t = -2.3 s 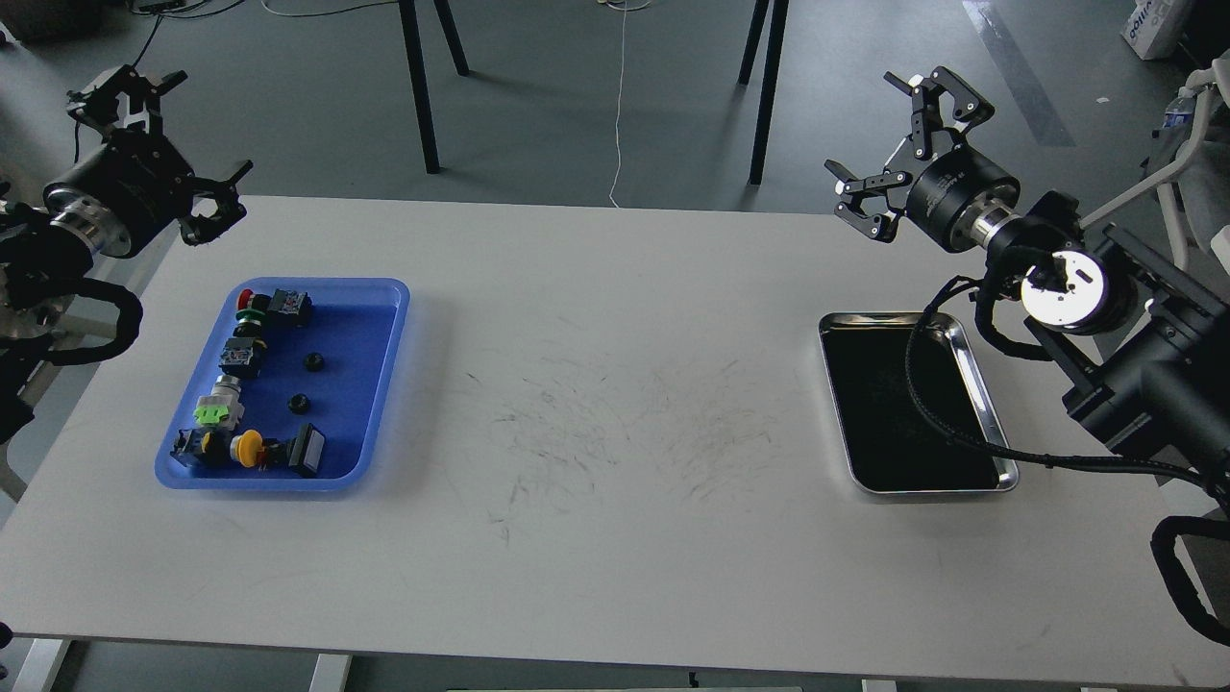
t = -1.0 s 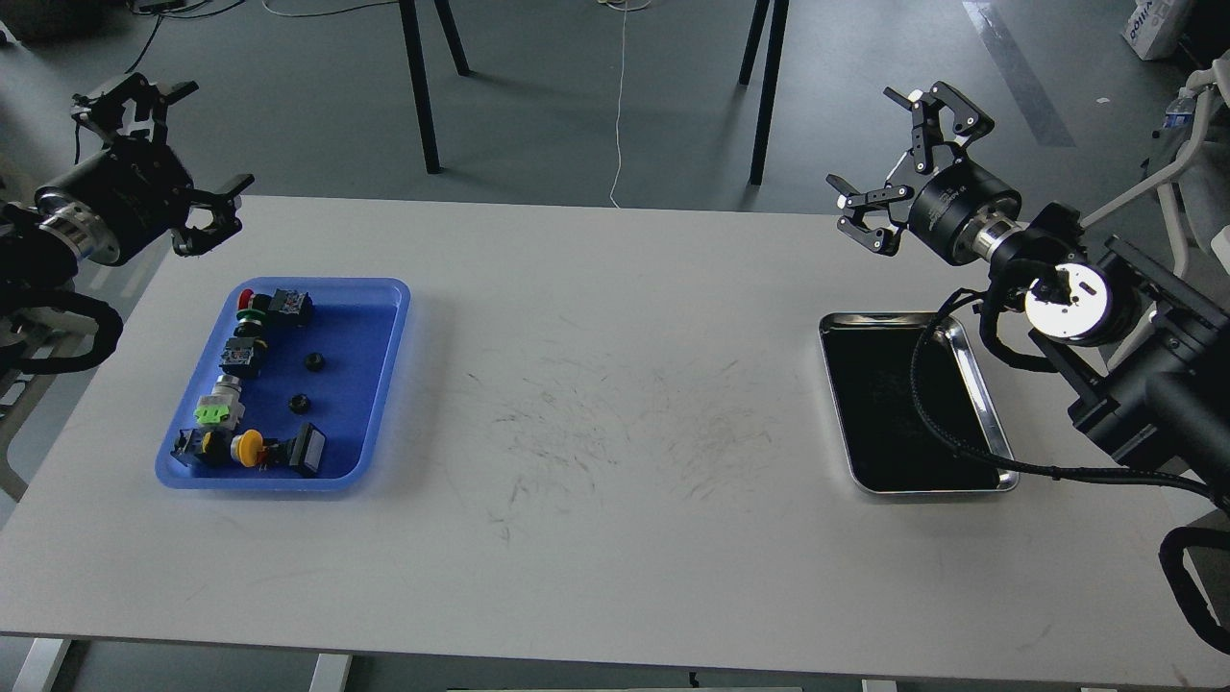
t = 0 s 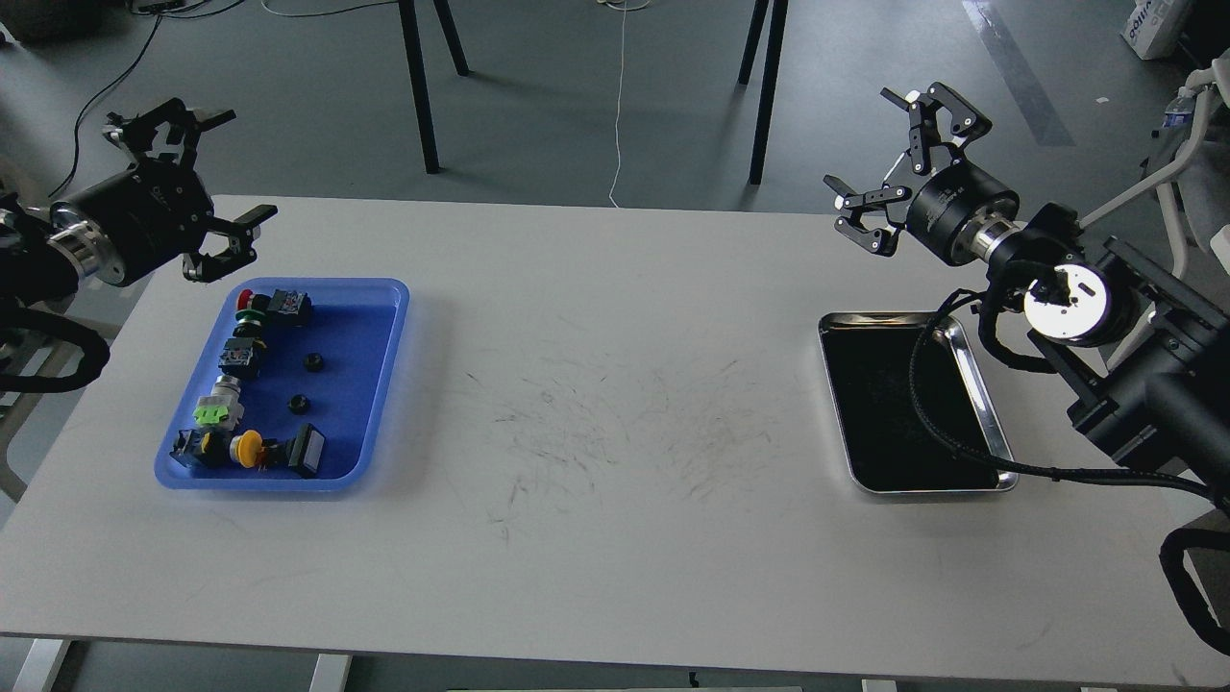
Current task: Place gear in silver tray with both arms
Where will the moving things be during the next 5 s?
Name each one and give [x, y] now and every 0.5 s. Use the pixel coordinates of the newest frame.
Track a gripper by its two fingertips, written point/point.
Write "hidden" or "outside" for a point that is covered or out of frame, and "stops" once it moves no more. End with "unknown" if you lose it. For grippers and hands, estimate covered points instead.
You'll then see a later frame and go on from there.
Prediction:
robot's left gripper: [225, 125]/[265, 211] [213, 139]/[246, 226] [221, 102]/[265, 189] [147, 89]/[196, 178] outside/[38, 268] outside outside outside [55, 111]/[120, 197] [113, 118]/[171, 203] [176, 113]/[233, 195]
robot's right gripper: [887, 96]/[834, 175] [884, 103]/[831, 181] [885, 104]/[832, 182] [977, 104]/[920, 184] [1177, 245]/[1126, 324] outside outside outside/[1183, 306] [1152, 149]/[1076, 231] [1141, 154]/[1066, 235] [1043, 143]/[978, 219]

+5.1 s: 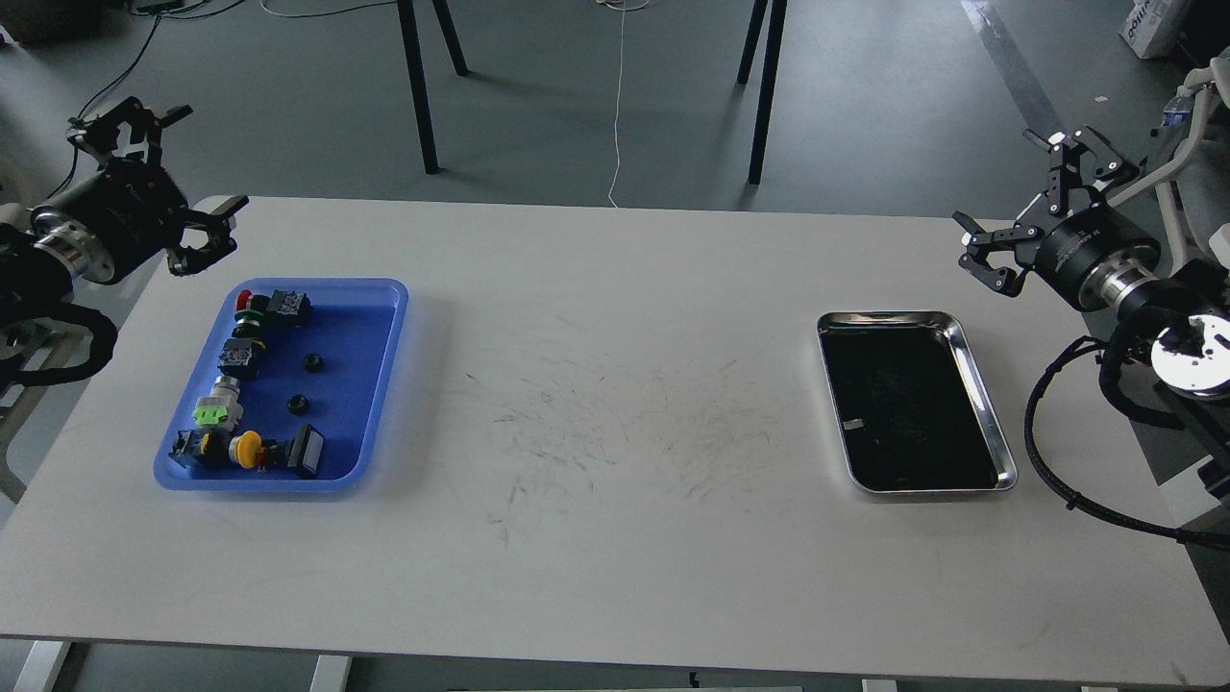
robot's left gripper: [183, 115]/[239, 195] [195, 116]/[250, 196] [262, 130]/[293, 215] [290, 171]/[284, 247] [349, 229]/[311, 268] [340, 304]/[280, 316] [354, 351]/[297, 335] [360, 343]/[305, 328] [363, 357]/[309, 343] [345, 363]/[292, 350] [346, 363]/[297, 351]
robot's right gripper: [1029, 137]/[964, 211] [984, 126]/[920, 197] [959, 138]/[901, 211] stops

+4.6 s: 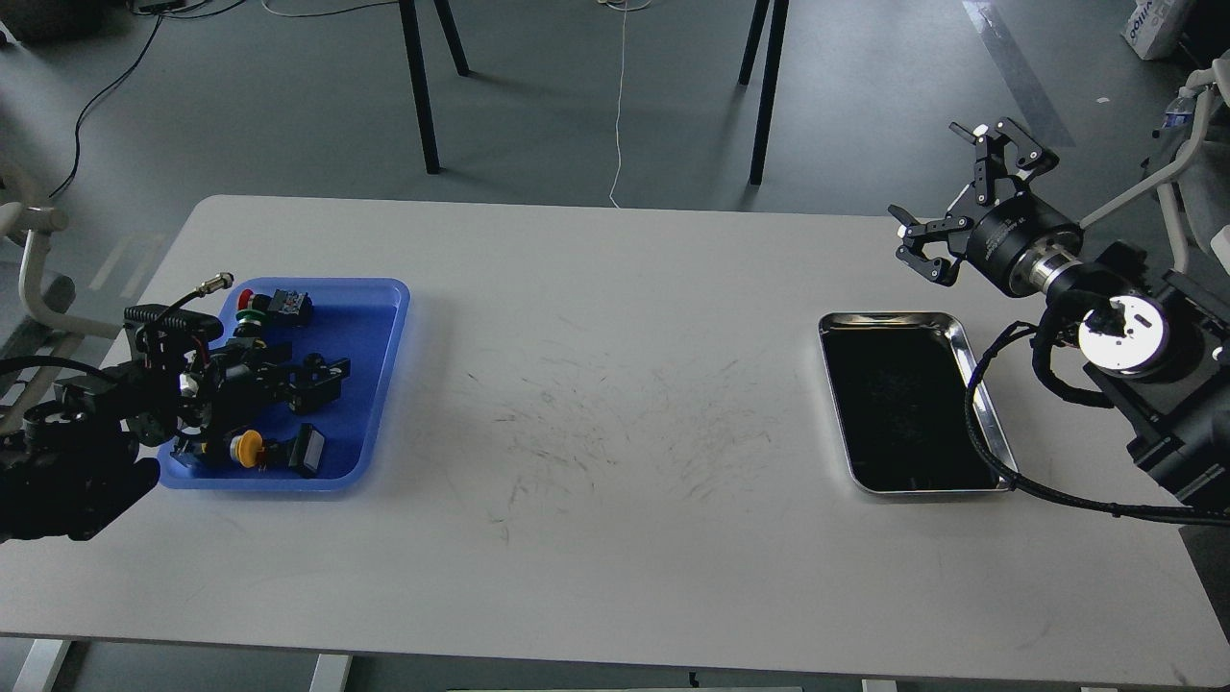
small black gear: [313, 361] [313, 361] [313, 361] [313, 361] [315, 361] [309, 356] [291, 351] [293, 301] [418, 281] [595, 333] [663, 385]
robot's left gripper: [347, 364]/[295, 351] [343, 361]/[297, 351] [337, 358]/[303, 350] [327, 364]/[301, 359] [325, 367]/[311, 364] [336, 366]/[330, 365] [290, 351]/[285, 351] [280, 307]/[275, 307] [420, 265]/[415, 264] [604, 336]/[600, 334] [664, 384]/[660, 382]

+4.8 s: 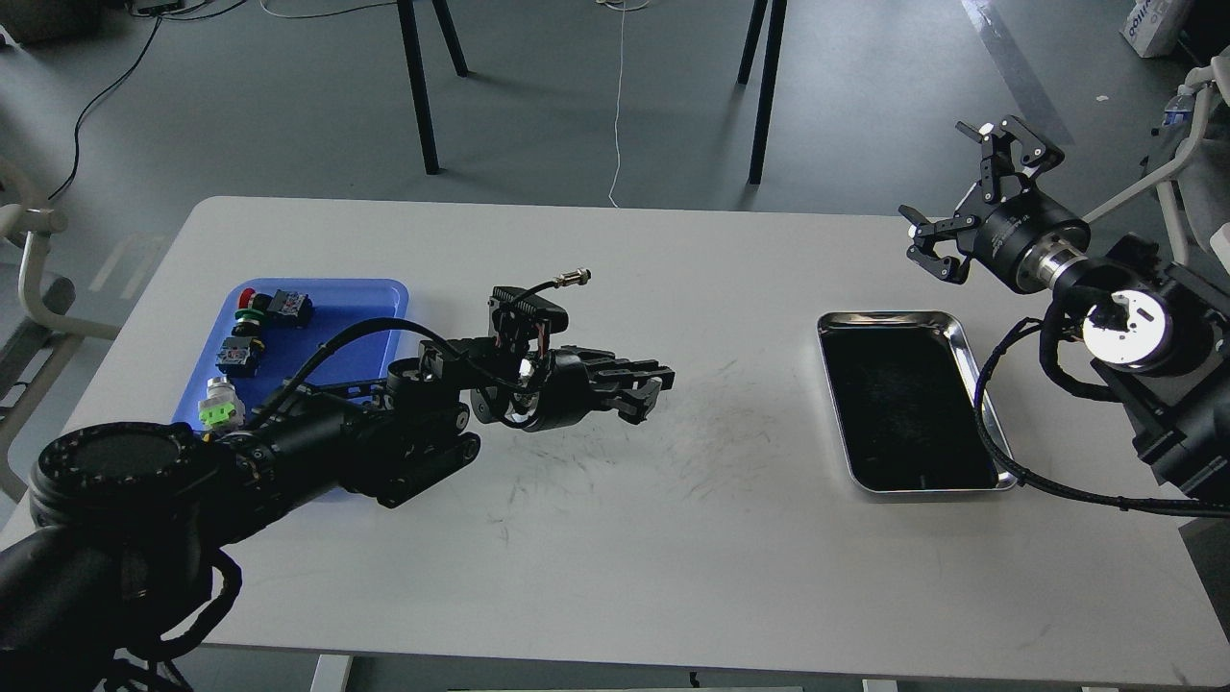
small black gear: [665, 379] [659, 396] [669, 415] [676, 427] stops
robot's left gripper: [667, 376]/[662, 374] [661, 395]/[657, 392] [667, 413]/[661, 409] [684, 423]/[663, 411] [697, 429]/[670, 416] [675, 256]/[640, 257] [420, 107]/[384, 144] [288, 92]/[268, 150] [229, 79]/[246, 152] [230, 71]/[270, 146] [225, 76]/[270, 151]
robot's right gripper: [963, 129]/[909, 205] [965, 132]/[911, 207] [959, 138]/[907, 213] [959, 138]/[907, 213] [959, 139]/[908, 214] [920, 156]/[886, 235] [875, 158]/[865, 241] [823, 120]/[845, 195] [732, 133]/[790, 172] [645, 224]/[712, 221] [598, 275]/[661, 250]

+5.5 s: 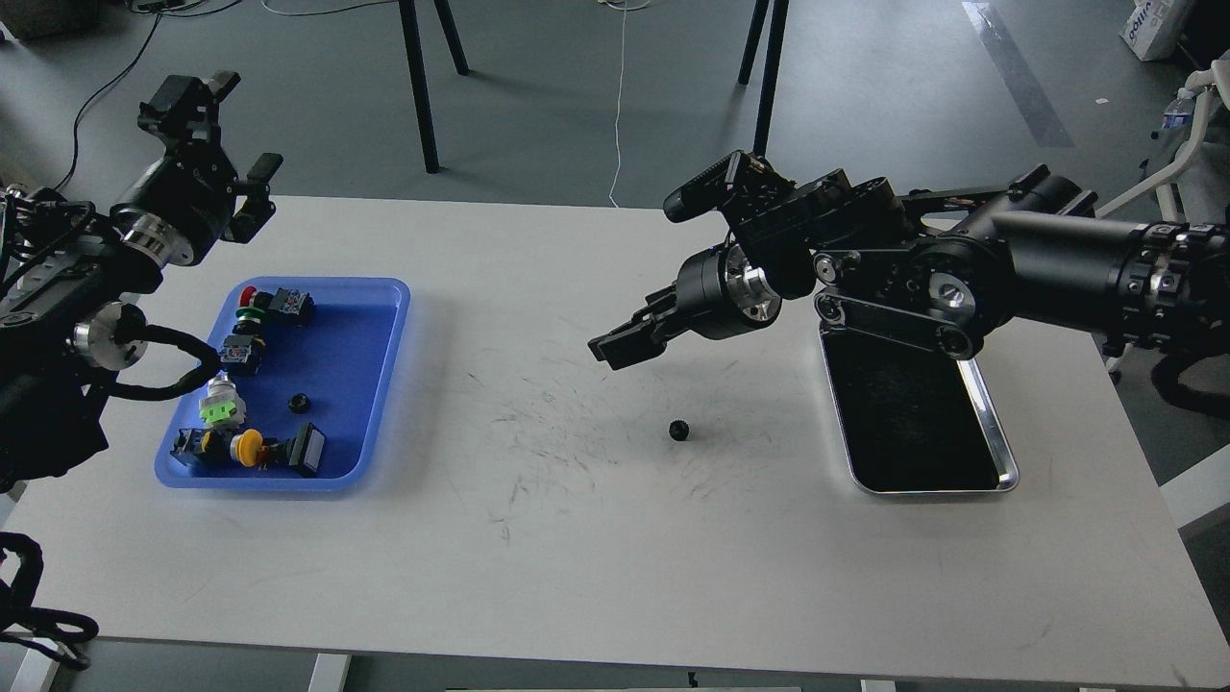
robot's left gripper: [228, 79]/[272, 153] [254, 87]/[297, 160] [272, 93]/[315, 165] [268, 91]/[312, 163] [262, 96]/[307, 168] [262, 100]/[307, 171] [261, 102]/[306, 173] [259, 109]/[303, 179] [255, 108]/[300, 179] stops
robot's right gripper: [600, 351]/[653, 309] [631, 398]/[677, 351] [678, 442]/[711, 391] [679, 447]/[709, 400] [667, 452]/[693, 409] [666, 454]/[690, 415] [678, 449]/[695, 421] [687, 435]/[704, 409] [692, 429]/[714, 399] [692, 415]/[718, 382] [687, 409]/[714, 377]

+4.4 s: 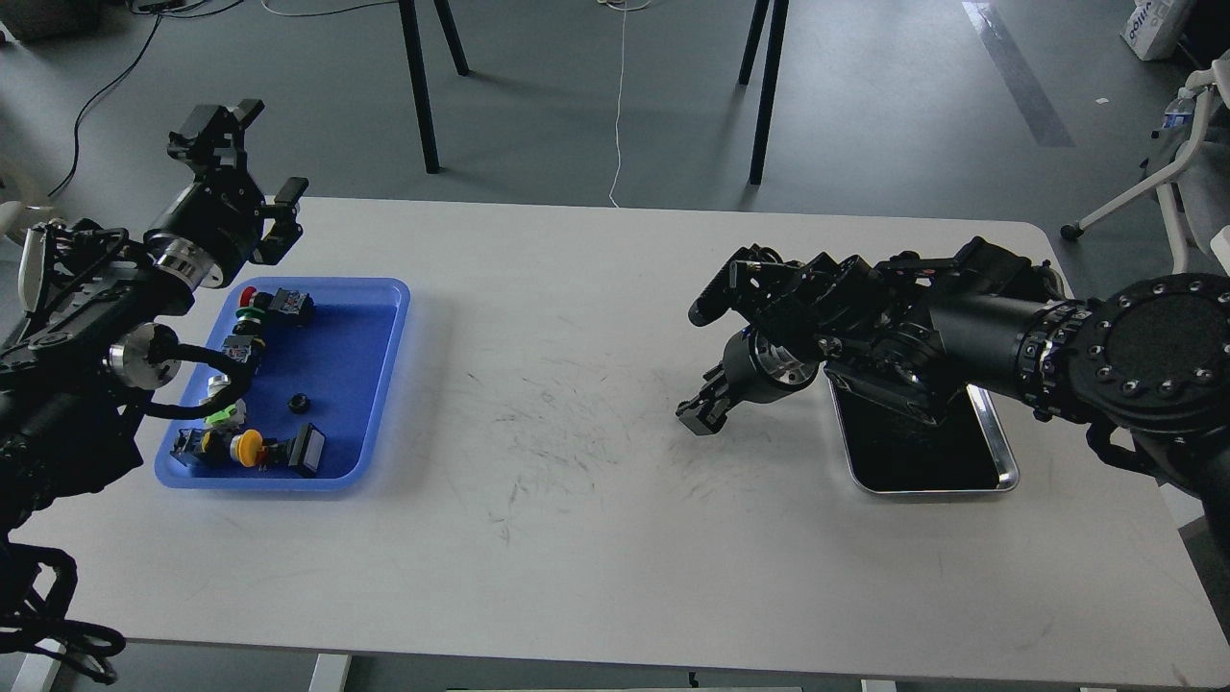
small black gear: [684, 409] hidden hidden hidden hidden [686, 401] [691, 356] [788, 338] [888, 345] [907, 355] [898, 359]
robot's left gripper: [254, 108]/[299, 178] [248, 106]/[293, 177] [247, 106]/[293, 177] [246, 110]/[291, 181] [246, 111]/[291, 182] [236, 110]/[282, 181] [238, 118]/[283, 188] [245, 131]/[289, 200] stops
robot's right gripper: [689, 419]/[715, 385] [690, 409]/[716, 377] [670, 406]/[698, 375] [675, 421]/[701, 393] [686, 417]/[699, 402] [694, 409]/[695, 409] [676, 357]/[677, 356] [794, 333]/[794, 333] [893, 351]/[894, 350] [911, 360]/[911, 360] [883, 372]/[926, 348]

